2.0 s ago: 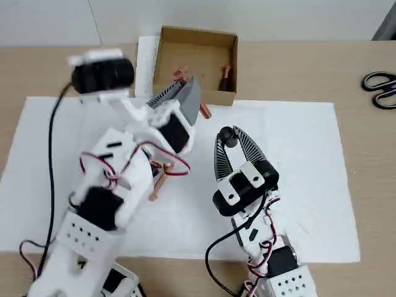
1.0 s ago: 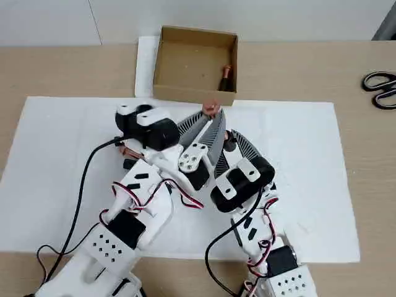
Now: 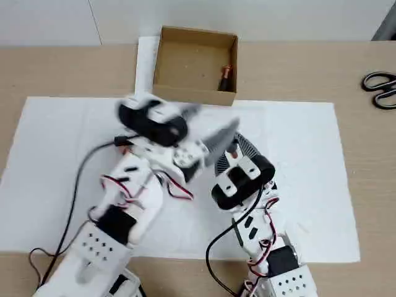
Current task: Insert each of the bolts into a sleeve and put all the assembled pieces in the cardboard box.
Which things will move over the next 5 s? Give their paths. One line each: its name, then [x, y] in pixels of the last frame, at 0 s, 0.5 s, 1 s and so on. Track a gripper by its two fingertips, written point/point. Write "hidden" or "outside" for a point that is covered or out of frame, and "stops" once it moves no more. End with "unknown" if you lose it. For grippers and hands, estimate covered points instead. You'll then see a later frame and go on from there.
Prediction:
copper bolt: [230, 145] [238, 155] hidden hidden hidden hidden [188, 78] [185, 80] [182, 83] [178, 85] [178, 85]
black sleeve: [230, 145] [238, 157] hidden hidden hidden hidden [192, 82] [190, 83] [187, 85] [184, 87] [184, 87]
left gripper: [199, 106]/[238, 119] [160, 94]/[167, 97] [101, 122]/[107, 123] [77, 129]/[82, 130] [53, 137]/[58, 137] [34, 149]/[40, 149] [23, 166]/[29, 166] [24, 168]/[30, 168] [28, 167]/[34, 166] [32, 165]/[38, 165] [32, 165]/[38, 165]
right gripper: [220, 141]/[236, 133] [229, 147]/[243, 141] [219, 94]/[232, 89] [207, 81]/[225, 73] [195, 67]/[217, 58] [173, 77]/[196, 67] [138, 123]/[155, 113] [134, 143]/[152, 133] [139, 158]/[158, 148] [144, 173]/[163, 162] [146, 171]/[168, 159]

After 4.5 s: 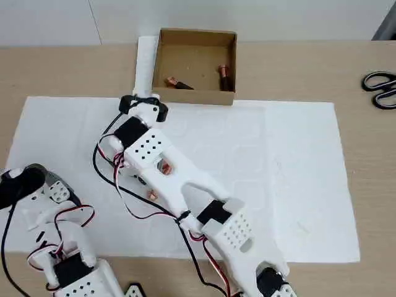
black sleeve: [148, 175] [152, 174] [156, 173] [159, 173] [159, 173] [159, 173] [152, 149] hidden hidden [251, 120] [236, 155]
copper bolt: [160, 183] [164, 184] [168, 185] [173, 187] stops
left gripper: [32, 165]/[38, 165] [32, 165]/[38, 165] [32, 165]/[38, 165] [32, 165]/[38, 165] [32, 165]/[38, 165] [32, 165]/[38, 165] [62, 173]/[69, 174] [73, 165]/[80, 165] [85, 147]/[99, 146] [99, 127]/[121, 126] [117, 131]/[134, 122]
right gripper: [144, 173]/[163, 162] [146, 171]/[168, 159] [148, 170]/[173, 157] [150, 168]/[178, 154] [151, 169]/[178, 155] [152, 169]/[174, 158] [145, 147]/[162, 143] [180, 106]/[195, 101] [211, 107]/[227, 103] [239, 120]/[256, 116] [225, 153]/[242, 149]

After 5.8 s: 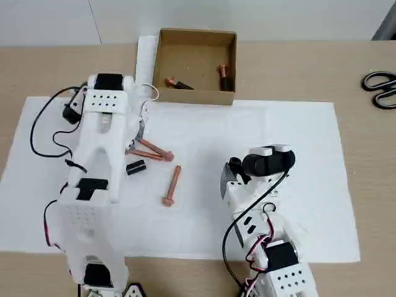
copper bolt: [142, 153] [142, 153] [144, 151] [150, 118] [166, 119] [177, 121] [187, 120] [208, 130] [206, 124] [205, 125] [203, 127]
black sleeve: [237, 166] [237, 166] [237, 166] [237, 166] [234, 151] [226, 144] [215, 141] [214, 141] [211, 143] stops
left gripper: [126, 153]/[142, 126] [130, 156]/[141, 137] [132, 152]/[139, 144] [139, 121]/[147, 111] [155, 111]/[165, 103] [163, 112]/[178, 107] [170, 114]/[190, 111] [194, 122]/[213, 124] [192, 114]/[210, 115] [192, 115]/[210, 117] [189, 122]/[207, 123]
right gripper: [226, 164]/[244, 161] [226, 164]/[244, 161] [226, 164]/[244, 161] [226, 164]/[244, 161] [225, 150]/[241, 145] [216, 143]/[232, 136] [206, 140]/[222, 131] [205, 140]/[220, 131] [203, 141]/[217, 133] stops

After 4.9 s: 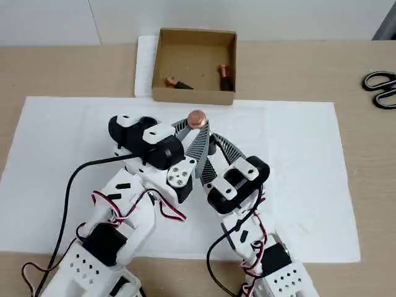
copper bolt: [203, 126] [202, 131] [197, 135] [194, 138] [199, 136] [211, 128] [211, 124] [209, 122] [207, 122] [207, 126] [205, 135]
left gripper: [190, 120]/[207, 122] [187, 128]/[207, 130] [185, 133]/[200, 137] [184, 136]/[198, 141] [189, 133]/[203, 138] [202, 125]/[217, 130] [201, 120]/[216, 125] [196, 116]/[213, 122] [194, 115]/[212, 122] [194, 120]/[211, 126] [193, 130]/[211, 138]

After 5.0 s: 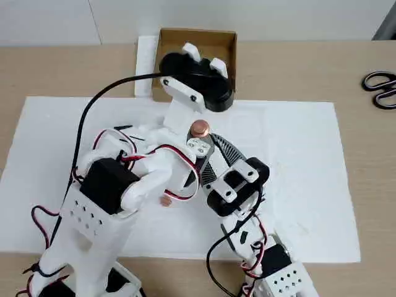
copper bolt: [205, 134] [209, 144] [212, 143] [230, 132] hidden hidden [209, 58] hidden hidden [215, 78] [215, 78]
black sleeve: hidden hidden [212, 144] [230, 134] hidden hidden [209, 59] hidden hidden [214, 80] [214, 80]
left gripper: [193, 130]/[209, 137] [187, 135]/[231, 159] [169, 117]/[225, 150] [103, 125]/[110, 126] [62, 130]/[68, 130] [63, 144]/[70, 143] [67, 154]/[73, 153] [72, 161]/[79, 162] [67, 175]/[73, 176] [64, 179]/[71, 180] [64, 179]/[71, 180]
right gripper: [200, 144]/[212, 134] [200, 144]/[214, 135] [203, 142]/[218, 133] [220, 120]/[236, 113] [213, 63]/[228, 58] [207, 62]/[221, 57] [200, 66]/[218, 61] [193, 79]/[216, 72] [161, 105]/[181, 95] [121, 148]/[137, 132] [126, 157]/[138, 140]

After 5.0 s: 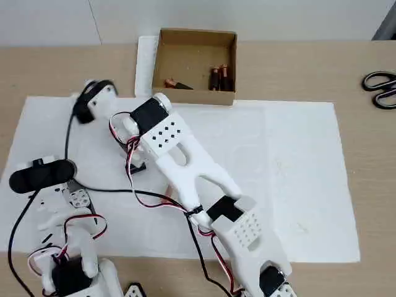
left gripper: [64, 179]/[71, 180] [64, 179]/[71, 180] [64, 179]/[71, 180] [64, 179]/[71, 180] [64, 179]/[71, 180] [63, 179]/[70, 180] [59, 180]/[65, 180] [81, 167]/[86, 172] [110, 150]/[113, 163] [140, 134]/[140, 153] [147, 136]/[144, 157]
right gripper: [127, 157]/[138, 140] [134, 176]/[140, 153] [134, 177]/[139, 157] [135, 176]/[136, 160] [138, 171]/[137, 158] [138, 161]/[138, 146] [189, 142]/[195, 129] [220, 147]/[229, 137] [242, 160]/[254, 152] [264, 172]/[280, 167] [270, 174]/[286, 170]

